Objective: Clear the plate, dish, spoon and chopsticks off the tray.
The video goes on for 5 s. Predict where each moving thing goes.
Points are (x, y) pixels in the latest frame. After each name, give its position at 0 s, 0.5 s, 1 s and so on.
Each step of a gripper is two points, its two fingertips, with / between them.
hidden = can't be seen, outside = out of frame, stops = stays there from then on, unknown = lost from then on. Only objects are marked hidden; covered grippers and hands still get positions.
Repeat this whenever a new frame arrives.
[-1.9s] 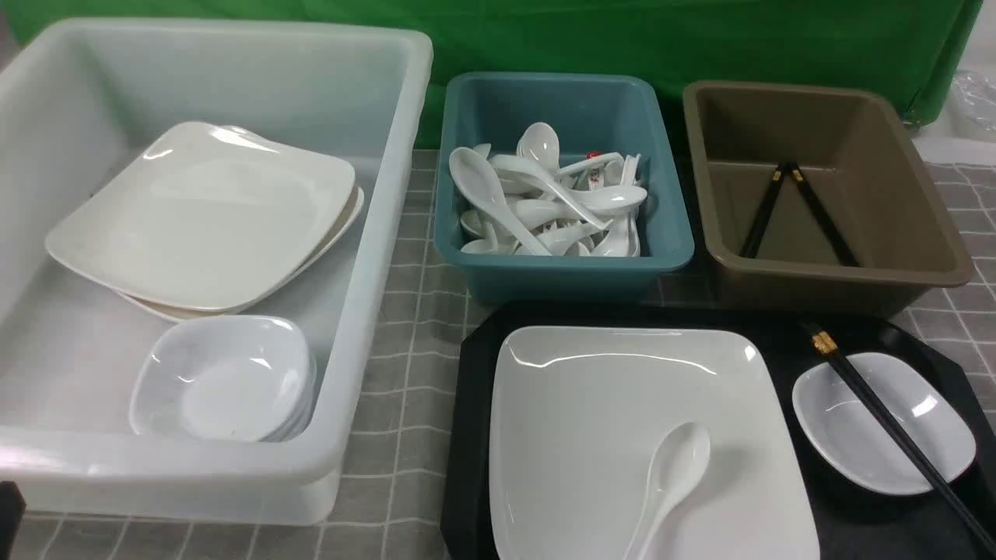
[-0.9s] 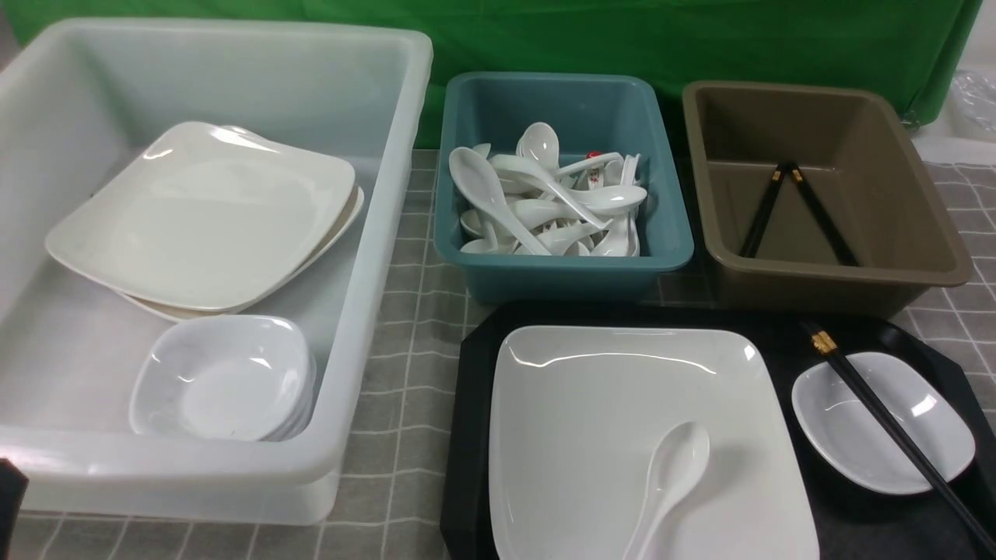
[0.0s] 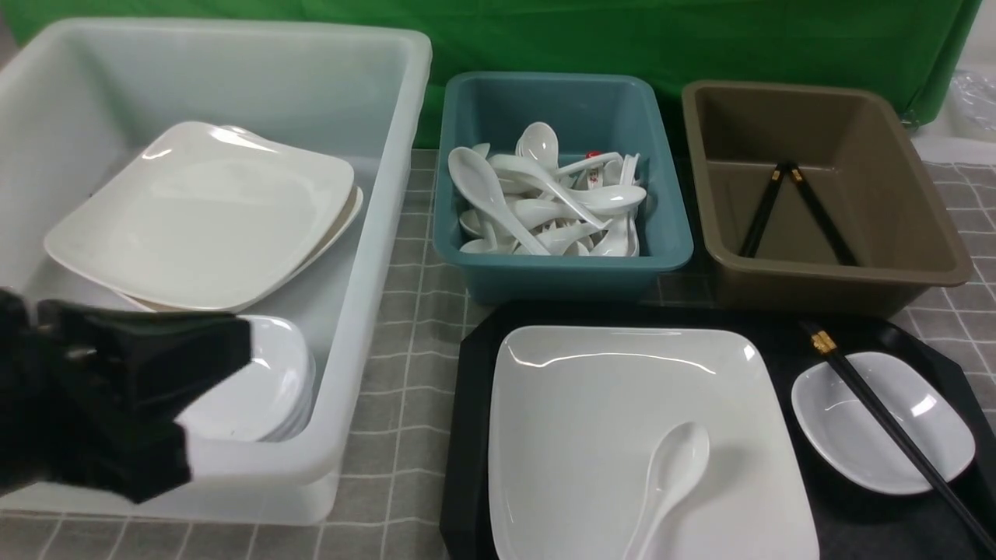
black chopsticks with gold bands: (904, 442) (904, 442) (904, 442) (903, 441) (899, 438) (901, 393) (880, 281) (826, 121) (774, 186) (753, 212) (753, 212)
robot's left gripper: (220, 341)/(221, 341) (346, 356)/(346, 357) (339, 368)/(340, 368) (187, 430)/(188, 432) (180, 462)/(181, 463) (182, 468)/(182, 469) (93, 260)/(94, 261) (95, 268)/(96, 269) (76, 267)/(77, 268) (78, 272)/(80, 274) (88, 291)/(89, 292)
robot's right gripper: outside outside (940, 457)/(973, 446) (883, 449)/(938, 431) (849, 444)/(903, 432) (890, 434)/(902, 429) (823, 188)/(836, 187) (806, 118)/(824, 124) (834, 121)/(870, 126) (873, 342)/(917, 321) (852, 496)/(904, 449)

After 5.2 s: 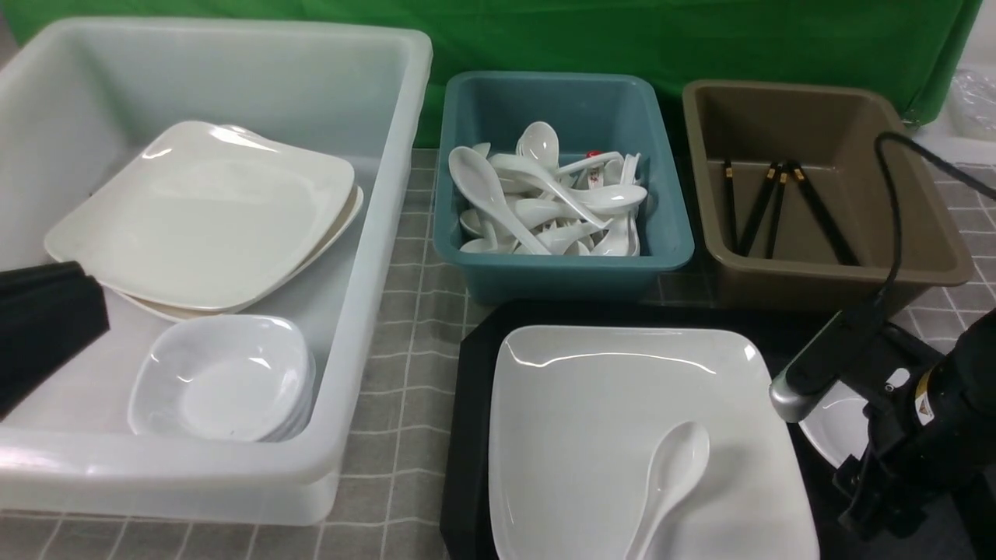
small white dish: (882, 422) (887, 421) (885, 390) (738, 258) (312, 230) (223, 367) stops
robot's left gripper: (90, 294)/(91, 296) (97, 311)/(99, 312) (101, 322)/(102, 323) (88, 324)/(90, 325) outside outside outside outside (336, 430)/(338, 432) (610, 528)/(613, 531) (595, 503)/(643, 541)
robot's right gripper: (853, 500)/(898, 447) (839, 495)/(863, 455) (874, 450)/(878, 443) (737, 301)/(744, 293) (279, 292)/(284, 281) (154, 377)/(156, 367) (210, 415)/(216, 350) (396, 268)/(418, 231) (932, 434)/(952, 421) outside outside

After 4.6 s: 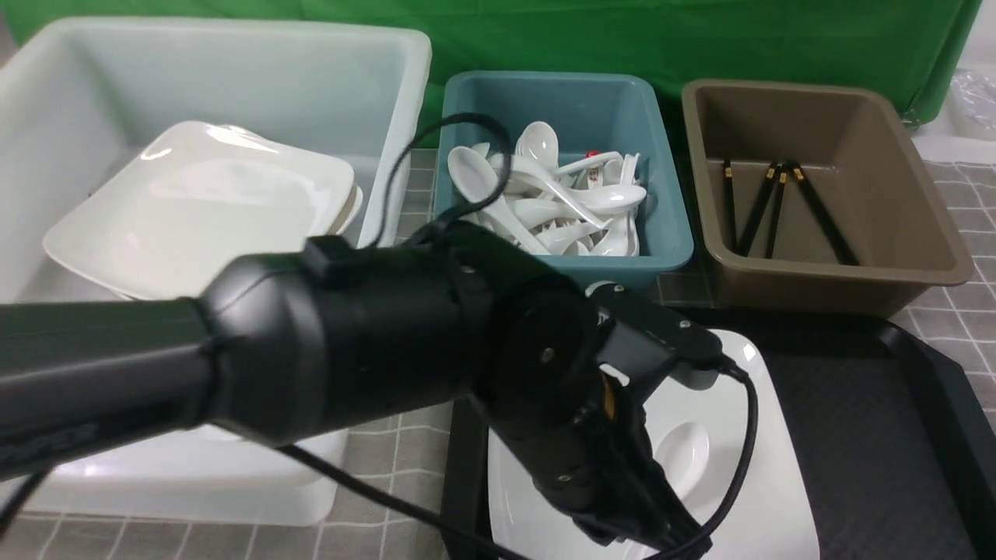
white soup spoon: (668, 492) (663, 500) (658, 509) (619, 408) (573, 280) (546, 206) stops
large white square plate: (647, 453) (647, 446) (647, 439) (647, 437) (647, 437) (647, 437) (647, 437) (647, 437) (646, 432) (648, 443) (684, 344)
robot's left gripper: (622, 517)/(631, 524) (600, 502)/(651, 541) (623, 505)/(653, 528) (639, 364)/(645, 368) (554, 136)/(559, 138) (498, 130)/(551, 157) (518, 458)/(520, 475) (534, 507)/outside (538, 501)/(523, 549) (565, 540)/(561, 557) (590, 450)/(590, 456)

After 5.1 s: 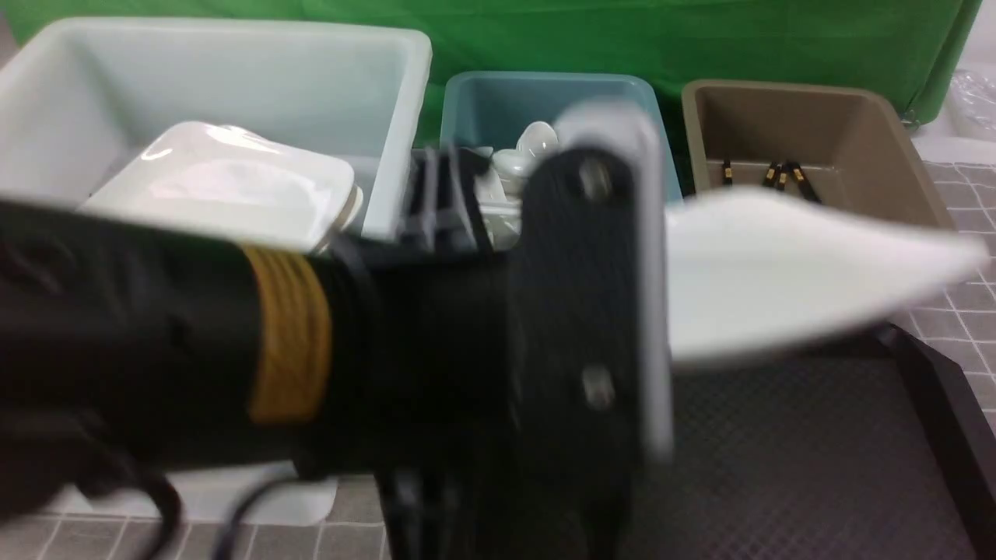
large white square plate: (697, 280) (215, 90) (196, 165) (189, 201) (194, 208) stops
robot's left gripper: (580, 375)/(581, 382) (193, 147)/(195, 151) (200, 227)/(202, 231) (217, 250)/(223, 262) (201, 236)/(238, 298) (205, 42)/(214, 45) (93, 206)/(95, 207) (136, 295)/(137, 296) (137, 298)/(138, 299) stops

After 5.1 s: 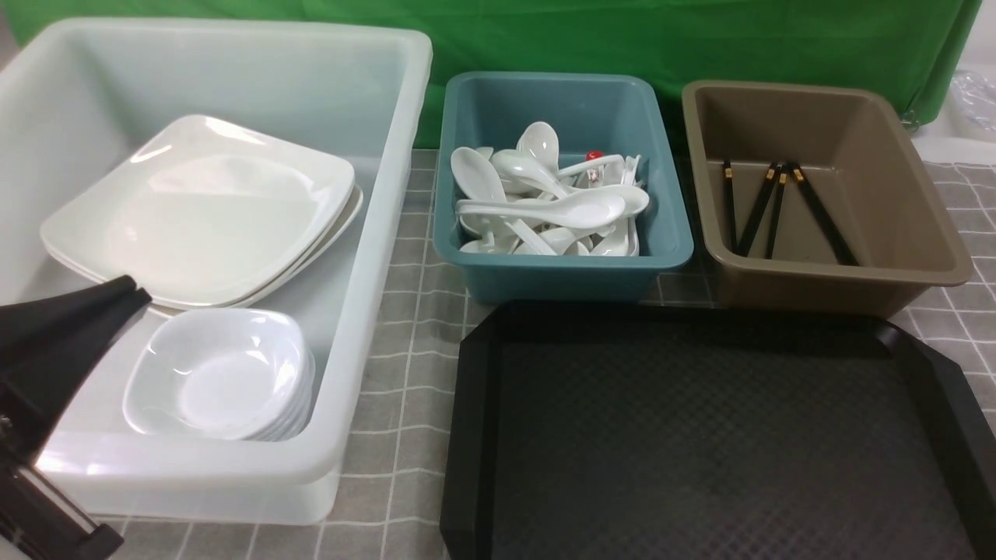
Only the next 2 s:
robot's left gripper: (140, 302)/(141, 303) (117, 270)/(119, 272) outside outside outside

